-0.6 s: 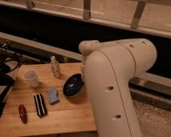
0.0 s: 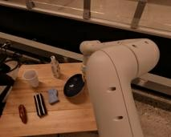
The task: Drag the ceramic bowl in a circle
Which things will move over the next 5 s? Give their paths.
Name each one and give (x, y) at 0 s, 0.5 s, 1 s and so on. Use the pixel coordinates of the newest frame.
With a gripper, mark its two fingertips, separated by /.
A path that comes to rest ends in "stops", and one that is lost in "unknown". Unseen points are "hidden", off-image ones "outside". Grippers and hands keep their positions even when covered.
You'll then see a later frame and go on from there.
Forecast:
robot's right gripper: (83, 83)/(87, 83) (86, 80)/(88, 81) (91, 74)/(91, 74) (99, 76)/(100, 76) (97, 78)/(98, 79) (91, 80)/(92, 80) (87, 82)/(88, 83) (83, 84)/(84, 84) (84, 85)/(85, 85) (85, 85)/(86, 85) (86, 86)/(87, 86)

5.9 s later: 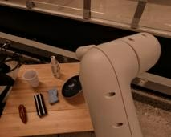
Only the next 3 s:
dark ceramic bowl: (73, 87) (77, 81) (83, 75) (89, 75) (83, 77) (80, 79) (76, 80)
robot's right gripper: (84, 87)/(85, 87) (88, 79)/(89, 80) (94, 76)/(95, 77) (99, 78)/(100, 79) (92, 79)/(92, 80) (90, 83)/(91, 83) (86, 84)/(87, 84)

